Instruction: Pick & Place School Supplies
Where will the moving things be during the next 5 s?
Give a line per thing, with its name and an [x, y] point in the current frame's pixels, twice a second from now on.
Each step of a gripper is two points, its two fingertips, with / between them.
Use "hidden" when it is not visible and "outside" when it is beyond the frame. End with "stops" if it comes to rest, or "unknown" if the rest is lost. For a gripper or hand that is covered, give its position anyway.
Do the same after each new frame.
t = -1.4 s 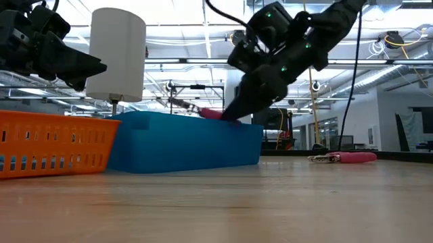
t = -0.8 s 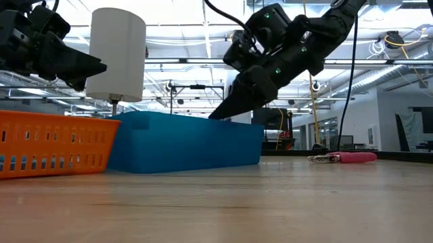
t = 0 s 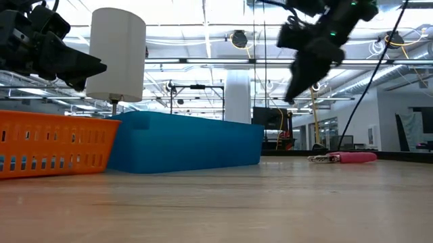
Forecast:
red-handled pliers: [344, 157] [344, 158] [344, 158] [345, 158] [346, 157] [345, 155] [335, 145] [286, 101] [257, 76] hidden hidden
robot's right gripper: [289, 98]/[287, 98] [344, 140]/[338, 136] [358, 156]/[351, 151] [363, 165]/[360, 163] [361, 164]/[359, 163] [353, 162]/[352, 161] [337, 147]/[337, 147] [279, 89]/[279, 90] [239, 75]/[239, 76] [207, 121]/[207, 121] [208, 119]/[210, 122]

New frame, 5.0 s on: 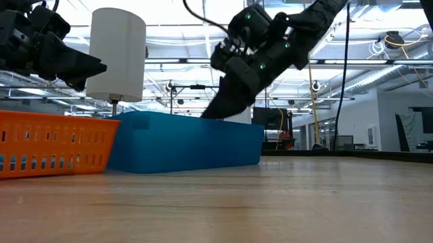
robot's right gripper: [208, 119]/[210, 122] [239, 52]/[238, 63] [303, 44]/[293, 58] [332, 47]/[320, 60] [341, 56]/[328, 67] [341, 79]/[330, 86] [343, 68]/[332, 75] stops

